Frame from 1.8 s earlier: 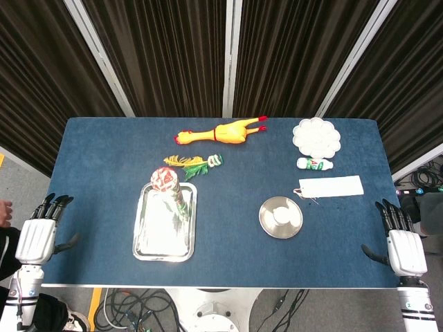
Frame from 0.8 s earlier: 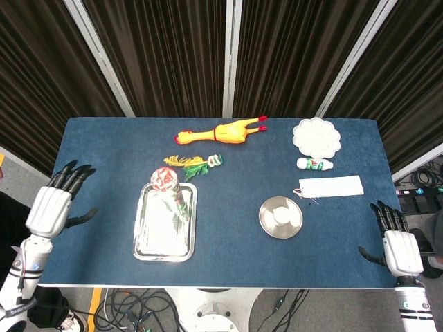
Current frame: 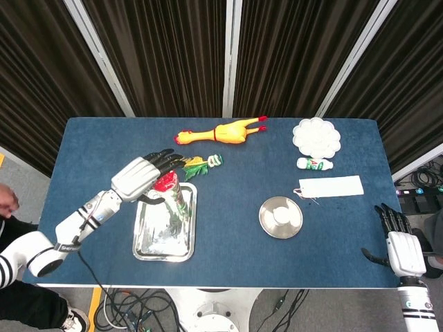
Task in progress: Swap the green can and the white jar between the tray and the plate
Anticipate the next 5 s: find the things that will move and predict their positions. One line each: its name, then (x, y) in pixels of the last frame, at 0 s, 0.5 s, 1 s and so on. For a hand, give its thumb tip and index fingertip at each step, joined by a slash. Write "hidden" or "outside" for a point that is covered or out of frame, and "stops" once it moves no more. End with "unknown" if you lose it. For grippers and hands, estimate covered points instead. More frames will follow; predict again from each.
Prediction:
green can with red lid: (170, 194) (170, 194) (182, 188) (217, 189) (221, 187) (223, 185) stops
left robot hand: (164, 200)/(186, 163) (164, 196)/(179, 170) (176, 193)/(192, 168) (213, 196)/(231, 171) (217, 193)/(235, 169) (218, 190)/(239, 166) (211, 189)/(235, 159) (161, 188)/(178, 152) (99, 220)/(103, 178) (85, 236)/(83, 193) (80, 239)/(77, 197)
right robot hand: (362, 248)/(375, 206) (370, 248)/(385, 207) (373, 248)/(387, 207) (371, 246)/(386, 205) (370, 246)/(385, 204) (370, 246)/(385, 204) (366, 246)/(379, 204) (350, 242)/(354, 200) (318, 233)/(307, 192) (292, 230)/(277, 195) (287, 228)/(276, 202)
human hand: (10, 216)/(18, 206) outside (3, 195)/(12, 187) (1, 178)/(9, 171) outside (7, 213)/(14, 203) outside (3, 201)/(12, 194) (5, 252)/(11, 246) (2, 202)/(5, 197) (7, 186)/(11, 179)

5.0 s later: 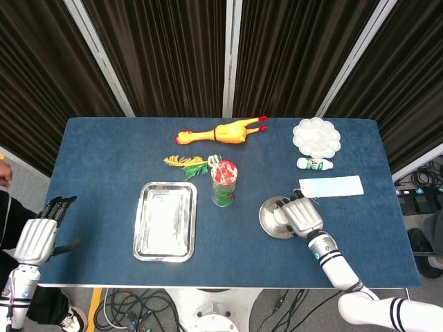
green can with red lid: (224, 183) (224, 183) (224, 183) (224, 183) (224, 183) (224, 183) (224, 183) (224, 183) (238, 179) (280, 181) (282, 195)
small white jar: (281, 216) (280, 216) (253, 219) (223, 234) (218, 239) stops
left robot hand: (80, 239)/(76, 197) (78, 240)/(75, 199) (72, 242)/(66, 201) (68, 241)/(60, 201) (65, 241)/(57, 202) (69, 243)/(63, 202) (73, 244)/(66, 203) (71, 244)/(64, 203) (72, 245)/(66, 205) (79, 244)/(74, 205) (80, 245)/(75, 206)
right robot hand: (287, 228)/(276, 202) (284, 227)/(274, 202) (260, 229)/(246, 206) (231, 242)/(215, 221) (228, 243)/(207, 221) (241, 222)/(219, 188) (246, 202)/(224, 158) (230, 191)/(211, 155) (242, 185)/(228, 157) (286, 190)/(276, 160) (288, 202)/(277, 174)
human hand: (8, 185)/(11, 178) (3, 246)/(11, 240) (6, 216)/(13, 208) (3, 183)/(10, 175) (12, 225)/(19, 219) (9, 213)/(15, 204) (7, 203)/(12, 193) (9, 216)/(12, 210) (4, 232)/(8, 227) outside outside

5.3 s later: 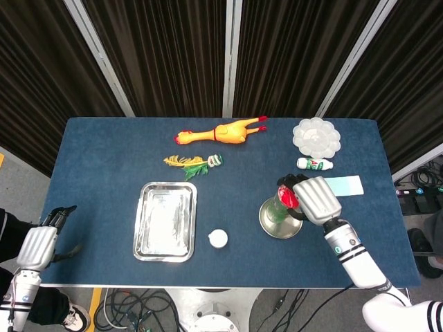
small white jar: (218, 239) (218, 239) (218, 239) (218, 239) (218, 239) (218, 239) (218, 239) (218, 239) (217, 238) (203, 224) (178, 214)
left robot hand: (81, 246)/(76, 206) (83, 245)/(79, 206) (102, 243)/(105, 203) (167, 247)/(181, 212) (200, 253)/(228, 230) (207, 253)/(232, 236) (210, 251)/(233, 238) (212, 250)/(231, 239) (214, 250)/(230, 239) (197, 236)/(215, 223) (176, 224)/(192, 206)
right robot hand: (289, 210)/(278, 182) (292, 216)/(276, 178) (314, 205)/(308, 156) (354, 196)/(365, 140) (375, 196)/(395, 142) (379, 198)/(399, 145) (380, 200)/(401, 148) (378, 201)/(398, 150) (377, 201)/(397, 150) (375, 200)/(395, 149) (373, 200)/(391, 149)
human hand: outside outside outside outside outside outside outside (7, 194)/(14, 196) (8, 239)/(13, 236) (2, 199)/(8, 199) (6, 197)/(27, 190)

